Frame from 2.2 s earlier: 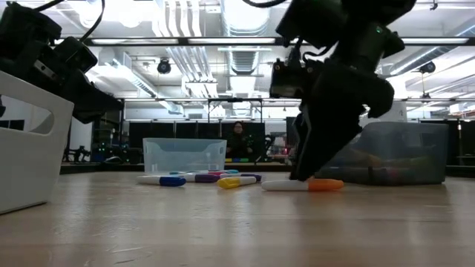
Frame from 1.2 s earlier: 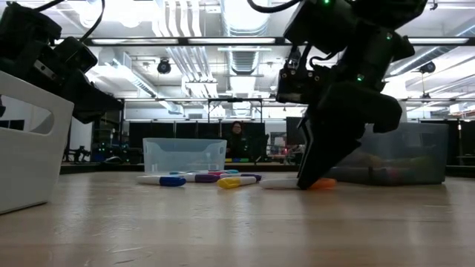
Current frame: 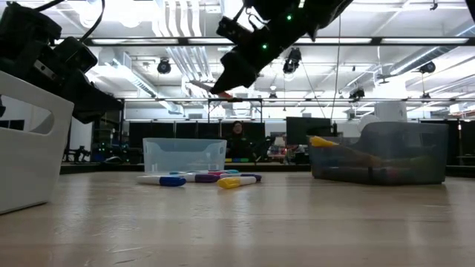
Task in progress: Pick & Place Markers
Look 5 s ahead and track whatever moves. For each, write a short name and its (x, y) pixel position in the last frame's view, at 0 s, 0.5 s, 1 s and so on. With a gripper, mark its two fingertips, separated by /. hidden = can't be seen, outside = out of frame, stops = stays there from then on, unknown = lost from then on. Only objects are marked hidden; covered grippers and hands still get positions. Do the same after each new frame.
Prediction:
orange-capped marker: (211, 90) (203, 92) (193, 129) (194, 168) stops
yellow-capped marker: (237, 182) (237, 182) (237, 182) (237, 182) (237, 182) (237, 182) (237, 182) (237, 182) (236, 181) (230, 178) (212, 146)
robot's right gripper: (211, 92)/(212, 91) (203, 93)/(204, 93) (192, 129)/(193, 129) (190, 130)/(194, 131) (197, 127)/(201, 128) (207, 121)/(209, 122) (229, 135)/(226, 138) (242, 166)/(237, 167) (246, 187)/(241, 186) (239, 183)/(238, 183) (219, 161)/(219, 160)

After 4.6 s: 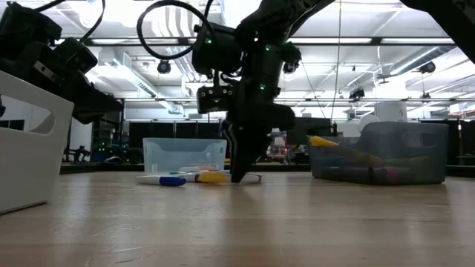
orange-capped marker: (194, 168) (194, 168) (194, 168) (194, 168) (194, 168) (194, 168) (194, 168) (194, 168) (194, 168) (194, 168) (204, 168)
yellow-capped marker: (229, 177) (208, 138) (193, 108) (194, 115) (196, 122) (196, 129) (197, 136) (198, 139) (191, 168) (190, 169) (200, 169)
teal-capped marker: (221, 172) (221, 172) (221, 172) (221, 172) (221, 172) (221, 172) (221, 172) (221, 172) (221, 172) (221, 172) (232, 173)
clear plastic bin: (185, 156) (185, 156) (185, 156) (185, 156) (185, 156) (185, 156) (185, 156) (185, 156) (185, 156) (185, 156) (195, 156)
robot's right gripper: (234, 180)/(233, 180) (215, 152)/(215, 151) (193, 101)/(194, 100) (192, 97)/(193, 96) (195, 123)/(196, 123) (195, 128)/(196, 128) (197, 137)/(197, 137) (197, 141)/(198, 141) (195, 140)/(199, 140) (199, 133)/(203, 134) (223, 145)/(224, 146)

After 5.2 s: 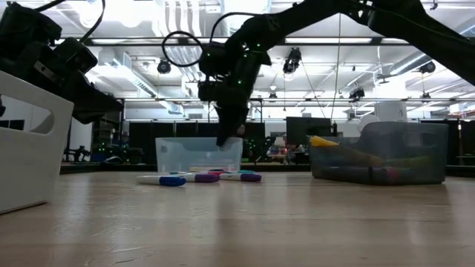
purple-capped marker: (240, 177) (240, 177) (240, 177) (240, 177) (242, 177) (243, 177) (241, 177) (222, 132) (204, 93) (211, 101) (212, 126)
robot's right gripper: (219, 144)/(220, 145) (220, 134)/(220, 134) (227, 121)/(227, 122) (251, 165)/(252, 165) (244, 173)/(247, 169) (251, 185)/(253, 181) (245, 181)/(245, 180) (228, 138)/(228, 137) (209, 93)/(210, 92) (213, 100)/(215, 100) (215, 134)/(216, 133)

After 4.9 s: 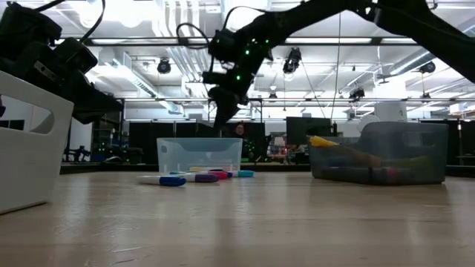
purple-capped marker: (212, 125) (212, 133) (212, 135) (213, 143) (215, 155) (217, 168) stops
robot's right gripper: (215, 127)/(217, 127) (215, 139)/(216, 139) (213, 138)/(214, 138) (212, 139)/(215, 138) (212, 125)/(215, 125) (226, 121)/(226, 121) (238, 138)/(235, 138) (236, 151)/(233, 151) (231, 150)/(229, 150) (236, 158)/(235, 158) (238, 168)/(236, 168)

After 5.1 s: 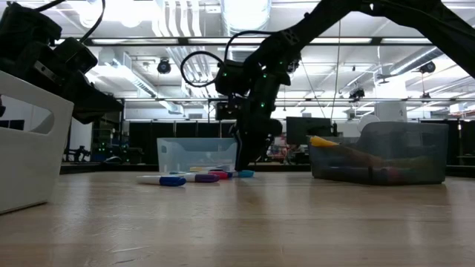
pink-capped marker: (209, 175) (209, 175) (209, 175) (209, 175) (204, 175) (200, 176) stops
robot's right gripper: (238, 170)/(237, 170) (234, 171)/(233, 170) (233, 173)/(232, 171) (236, 178)/(236, 177) (235, 163)/(234, 163) (232, 137)/(232, 137) (257, 167)/(257, 167) (242, 157)/(243, 156) (242, 172)/(242, 171) (247, 177)/(248, 176) (238, 166)/(242, 166)

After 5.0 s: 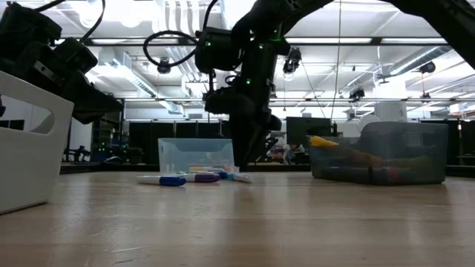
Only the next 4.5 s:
teal-capped marker: (238, 177) (240, 177) (240, 177) (227, 136) (202, 98) (205, 109) (206, 135) (204, 148) (202, 161) (200, 168)
robot's right gripper: (238, 166)/(242, 166) (238, 179)/(242, 178) (243, 181)/(244, 181) (229, 135)/(230, 134) (202, 98)/(203, 98) (204, 109)/(205, 109) (206, 135)/(207, 135) (205, 136)/(208, 136) (199, 126)/(207, 128) (176, 103)/(182, 107)

